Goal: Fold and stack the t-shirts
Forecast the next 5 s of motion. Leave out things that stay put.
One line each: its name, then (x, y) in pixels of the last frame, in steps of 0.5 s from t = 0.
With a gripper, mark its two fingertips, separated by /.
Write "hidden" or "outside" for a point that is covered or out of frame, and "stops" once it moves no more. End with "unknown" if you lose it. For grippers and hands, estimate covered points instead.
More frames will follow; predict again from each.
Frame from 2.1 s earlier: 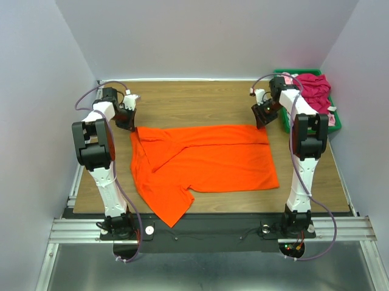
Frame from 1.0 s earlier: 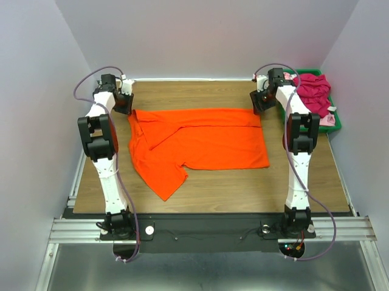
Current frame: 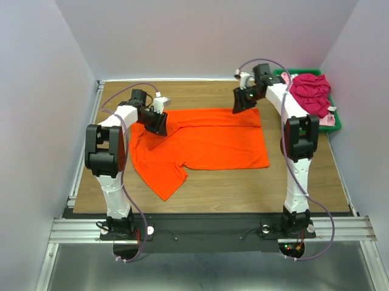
robot's left gripper: (162, 133)/(167, 135) (154, 140)/(160, 143) (154, 141)/(158, 143) (153, 141)/(157, 143) (156, 145)/(156, 145) (159, 146)/(159, 146) (162, 148)/(162, 148) (165, 131)/(170, 135) (170, 132)/(176, 135) (183, 138)/(187, 141) (156, 133)/(160, 136)
robot's right gripper: (233, 113)/(238, 111) (196, 120)/(200, 118) (201, 123)/(205, 121) (203, 123)/(208, 121) (206, 121)/(211, 119) (206, 121)/(211, 119) (207, 121)/(211, 119) (208, 121)/(212, 119) (223, 118)/(228, 117) (224, 119)/(229, 117) (238, 134)/(242, 133)

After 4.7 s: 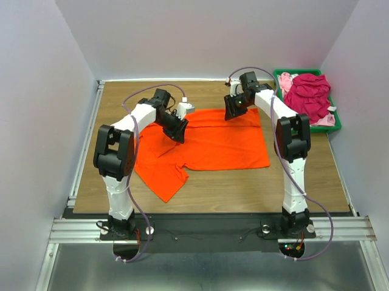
orange t-shirt: (193, 145) (193, 145) (194, 145) (194, 145) (194, 145) (194, 145) (194, 145) (194, 145) (195, 137) (197, 131) (197, 131)
robot's left gripper: (180, 138)/(184, 142) (143, 140)/(147, 142) (135, 150)/(140, 152) (136, 154)/(141, 159) (138, 162)/(142, 167) (139, 165)/(143, 171) (143, 171)/(143, 171) (141, 168)/(141, 168) (137, 146)/(137, 146) (142, 131)/(142, 131) (135, 130)/(140, 135)
robot's right gripper: (226, 119)/(230, 118) (247, 143)/(250, 142) (259, 147)/(262, 145) (268, 156)/(273, 152) (269, 166)/(273, 161) (270, 163)/(271, 162) (271, 162)/(271, 162) (275, 161)/(275, 161) (276, 143)/(276, 143) (270, 130)/(270, 130) (265, 129)/(273, 123)

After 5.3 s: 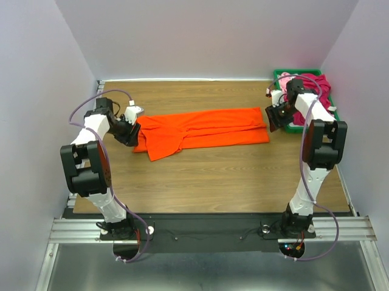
orange t-shirt: (197, 131) (197, 131) (199, 144) stops
robot's left gripper: (132, 140)/(138, 144) (138, 149)/(139, 150) (136, 165)/(137, 165) (145, 148)/(149, 154) (154, 173)/(157, 179) (155, 173)/(155, 173) (157, 125)/(157, 125) (157, 122)/(157, 122) (161, 129)/(161, 129) (162, 147)/(164, 151) (164, 134)/(166, 136)
robot's right gripper: (270, 132)/(278, 128) (266, 139)/(266, 139) (271, 152)/(271, 152) (265, 134)/(270, 132) (242, 144)/(245, 142) (242, 142)/(245, 140) (242, 133)/(246, 131) (245, 137)/(247, 135) (244, 141)/(246, 140) (243, 137)/(246, 135) (245, 135)/(247, 133)

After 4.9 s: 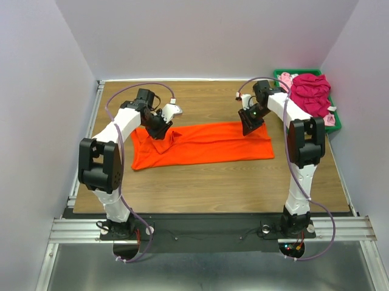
orange t-shirt: (201, 144) (201, 144) (201, 144) (203, 148) (207, 144) (206, 144) (198, 155) (197, 145) (198, 144) (200, 138) (201, 136)
robot's left gripper: (163, 135)/(165, 138) (175, 136)/(177, 138) (170, 136)/(173, 139) (157, 153)/(159, 155) (165, 106)/(168, 108) (169, 112)/(173, 114) (180, 117)/(182, 117) (182, 106)/(185, 107) (179, 104)/(183, 105) (176, 96)/(182, 98) (161, 80)/(169, 88)
robot's right gripper: (244, 135)/(247, 134) (246, 135)/(248, 134) (246, 137)/(249, 136) (248, 145)/(250, 144) (234, 165)/(236, 163) (235, 164)/(237, 163) (215, 184)/(217, 183) (216, 130)/(219, 129) (212, 114)/(214, 114) (209, 107)/(216, 106) (220, 112)/(231, 101)

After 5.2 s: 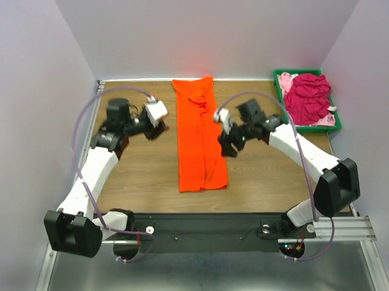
orange t-shirt: (201, 136) (201, 136) (201, 136) (201, 136) (200, 136) (199, 130) (199, 124) (198, 119) stops
robot's left gripper: (164, 119)/(169, 128) (179, 178)/(178, 189) (186, 185)/(184, 195) (187, 187)/(186, 187) (186, 189)/(186, 189) (187, 168)/(187, 168) (184, 136)/(184, 136) (183, 122)/(183, 122) (179, 111)/(179, 121) (176, 123)/(177, 133) (182, 146)/(182, 156)
robot's right gripper: (222, 155)/(227, 145) (229, 189)/(229, 178) (228, 190)/(226, 180) (224, 184)/(224, 182) (227, 182)/(227, 182) (226, 159)/(226, 159) (223, 138)/(223, 138) (219, 124)/(219, 124) (217, 119)/(218, 113) (225, 130)/(226, 124) (219, 151)/(220, 146)

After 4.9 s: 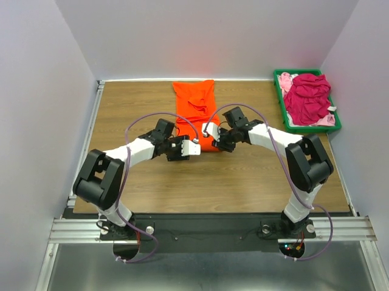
orange t-shirt: (198, 116) (198, 116) (197, 113) (197, 122) (201, 156) (199, 155) (199, 164) (199, 173) stops
robot's left gripper: (183, 146)/(182, 156) (182, 148)/(182, 151) (183, 143)/(183, 143) (183, 149)/(183, 149) (184, 182)/(184, 182) (180, 142)/(180, 142) (179, 141)/(179, 141) (179, 159)/(179, 165) (195, 154)/(195, 162) (197, 163)/(197, 164) (198, 161)/(198, 161)
robot's right gripper: (219, 150)/(220, 144) (220, 153)/(220, 148) (221, 146)/(221, 146) (224, 140)/(224, 140) (229, 173)/(229, 173) (222, 144)/(222, 144) (216, 140)/(216, 140) (219, 161)/(221, 155) (206, 146)/(208, 145) (203, 149)/(205, 149) (200, 160)/(201, 160)

